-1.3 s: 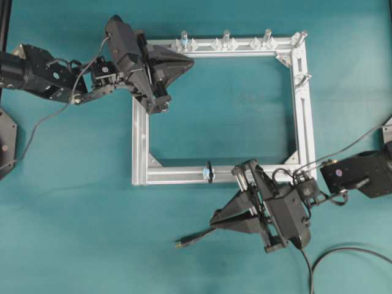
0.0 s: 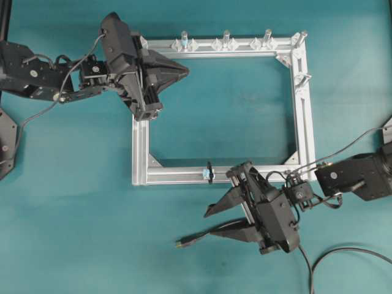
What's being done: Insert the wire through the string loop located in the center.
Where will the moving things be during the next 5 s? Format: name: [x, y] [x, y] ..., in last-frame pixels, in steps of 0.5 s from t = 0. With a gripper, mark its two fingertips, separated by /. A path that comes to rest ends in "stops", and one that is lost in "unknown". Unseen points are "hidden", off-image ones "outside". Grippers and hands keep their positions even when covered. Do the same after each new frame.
black wire with USB plug: [296, 243] [296, 243] [296, 243] [296, 243] [296, 243] [296, 243] [297, 243] [298, 242] [300, 243] [304, 243] [312, 236]
robot's left gripper: [185, 67]/[187, 75] [185, 72]/[188, 80] [185, 77]/[187, 84] [183, 82]/[185, 89] [183, 82]/[185, 89] [183, 83]/[185, 90] [183, 83]/[185, 90] [183, 83]/[185, 91] [183, 83]/[185, 91] [183, 84]/[185, 91] [180, 85]/[182, 93]
robot's right gripper: [215, 241]/[205, 217] [215, 245]/[205, 222] [209, 245]/[199, 224] [212, 243]/[203, 223] [211, 241]/[204, 225] [212, 235]/[210, 230] [211, 235]/[210, 231] [211, 234]/[209, 229] [213, 231]/[211, 226] [215, 228]/[213, 223] [230, 210]/[228, 205]

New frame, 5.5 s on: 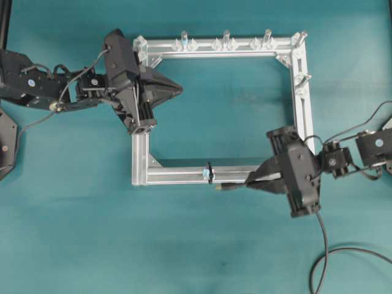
black wire with USB plug: [323, 230] [321, 221] [321, 221] [314, 221] [307, 220] [301, 220] [296, 219] stops
robot's left gripper: [179, 86]/[181, 94] [179, 86]/[181, 93] [179, 86]/[181, 93] [179, 86]/[181, 94] [179, 86]/[181, 94] [179, 88]/[181, 95] [179, 89]/[181, 97] [180, 94]/[182, 102] [165, 110]/[166, 118] [169, 143]/[169, 151] [184, 160]/[183, 168]
robot's right gripper: [249, 188]/[248, 183] [251, 171]/[250, 166] [251, 171]/[250, 166] [251, 171]/[250, 166] [239, 172]/[238, 167] [222, 174]/[221, 169] [213, 175]/[213, 170] stops

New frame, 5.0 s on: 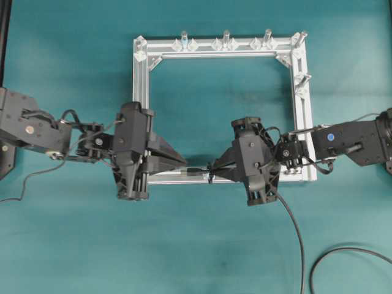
robot's left gripper: [184, 160]/[183, 168] [186, 161]/[185, 173] [184, 151]/[181, 192] [189, 153]/[186, 194] [195, 158]/[192, 197] [198, 166]/[196, 188] [196, 171]/[196, 182] stops
robot's right gripper: [212, 175]/[211, 170] [212, 175]/[212, 170] [212, 175]/[211, 170] [212, 174]/[212, 169] [211, 174]/[211, 169] [212, 174]/[211, 169] [211, 174]/[211, 169] [212, 174]/[211, 169] [212, 175]/[211, 170] [216, 185]/[213, 158] [223, 184]/[220, 157]

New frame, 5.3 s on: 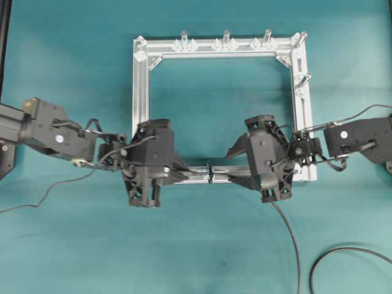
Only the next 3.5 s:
black wire with USB plug: [285, 221] [266, 221] [250, 222] [244, 220] [243, 219] [243, 220] [247, 219] [251, 219]
robot's left gripper: [185, 169]/[184, 180] [157, 165]/[157, 175] [137, 162]/[136, 173] [124, 162]/[123, 171] [116, 167]/[116, 175] [116, 169]/[115, 178] [117, 161]/[114, 187] [118, 159]/[115, 189]

